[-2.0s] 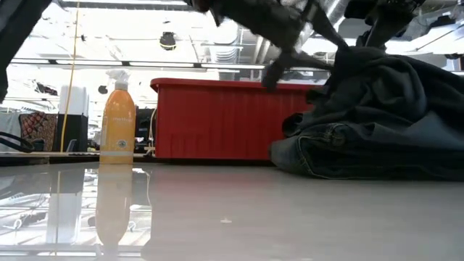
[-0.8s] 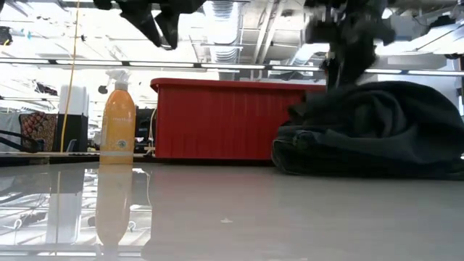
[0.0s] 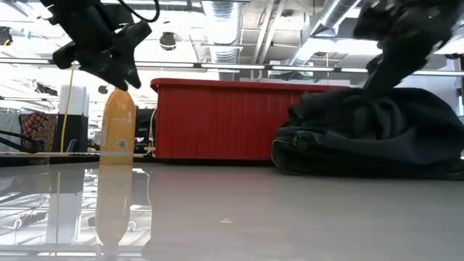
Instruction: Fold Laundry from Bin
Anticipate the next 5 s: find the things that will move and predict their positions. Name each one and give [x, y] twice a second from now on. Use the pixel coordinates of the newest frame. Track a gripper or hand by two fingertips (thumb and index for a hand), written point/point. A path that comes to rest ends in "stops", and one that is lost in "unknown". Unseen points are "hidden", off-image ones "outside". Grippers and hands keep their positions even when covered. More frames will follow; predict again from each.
dark gray garment: [377, 125] [364, 125] [362, 123] [364, 121] stops
green shirt: hidden hidden hidden hidden hidden hidden hidden hidden hidden [217, 42] [196, 45]
black controller handle: hidden hidden hidden hidden hidden hidden [326, 65] [304, 34] hidden hidden hidden
left gripper: [139, 88]/[126, 91] [149, 83]/[137, 87] [152, 86]/[140, 89] [153, 96]/[141, 98] [175, 88]/[169, 90] [190, 87]/[186, 89] [194, 87]/[190, 90] [195, 86]/[190, 91] [194, 89]/[188, 94] [158, 85]/[154, 88] [62, 28]/[57, 30]
right gripper: [358, 100]/[365, 102] [333, 109]/[339, 111] [325, 109]/[332, 111] [321, 107]/[329, 109] [290, 45]/[299, 52] [261, 86]/[276, 89] outside [245, 120]/[261, 122] [218, 105]/[225, 107] outside outside
human hand: outside outside outside outside outside outside [344, 58]/[389, 120] [334, 39]/[385, 37] outside outside outside

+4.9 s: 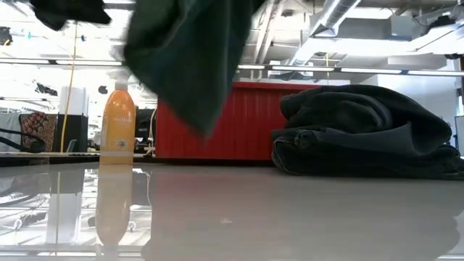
green shirt: [192, 36] [210, 79] [228, 122] [232, 130] stops

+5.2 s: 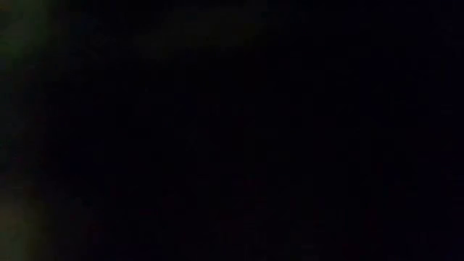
green shirt: [232, 130] [214, 130] [199, 103] [191, 87] [191, 102] [186, 123] [151, 149] [138, 159] [138, 159] [138, 161] [136, 143]
left gripper: outside outside outside outside outside outside outside outside [30, 141]/[0, 149] [19, 159]/[0, 164] [4, 140]/[0, 144]
right gripper: outside outside outside outside outside [311, 71]/[324, 74] [309, 112]/[322, 115] [291, 104]/[302, 108] [271, 98]/[280, 104] [271, 138]/[280, 148] [274, 125]/[283, 132]

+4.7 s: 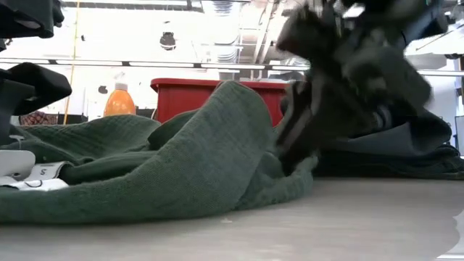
green shirt: [138, 162] [134, 130] [170, 115] [156, 158] [154, 157] [152, 147] [155, 105] [184, 96] [202, 131] [218, 158] [218, 158]
left gripper: [11, 170]/[0, 174] [0, 120]/[0, 123] outside outside outside outside outside outside outside outside outside
right gripper: [274, 159]/[286, 171] [274, 102]/[281, 105] [284, 56]/[292, 60] [325, 36]/[333, 41] [330, 119]/[340, 123] [333, 159]/[344, 163] [346, 45]/[355, 50] [418, 36]/[425, 39] [463, 119]/[463, 121] [461, 124]/[463, 126] [452, 123]/[462, 125]

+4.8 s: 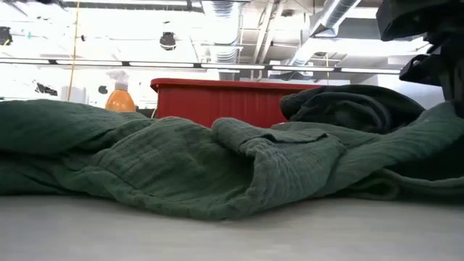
green shirt: [218, 158] [218, 159] [218, 159] [215, 136] [190, 98] [138, 91] [129, 95] [123, 98] stops
left gripper: outside outside [180, 195]/[140, 218] [188, 197]/[176, 207] outside outside outside outside outside outside outside
right gripper: [455, 123]/[463, 125] [448, 122]/[458, 125] [444, 122]/[455, 125] [427, 79]/[438, 82] [385, 13]/[396, 17] [289, 11]/[295, 16] [296, 47]/[301, 48] [306, 67]/[310, 77] [312, 85]/[319, 111] [303, 118]/[315, 140] [291, 120]/[306, 141]

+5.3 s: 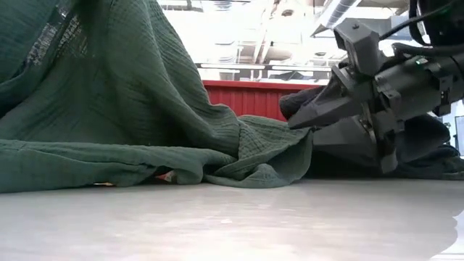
green shirt: [122, 98] [122, 96] [214, 62] [240, 52] [267, 42] [228, 82] [216, 82] [211, 80] [208, 69] [211, 57] [218, 51]
right gripper: [289, 125]/[302, 140] [274, 103]/[278, 108] outside outside outside [407, 15]/[413, 21] outside outside outside outside outside

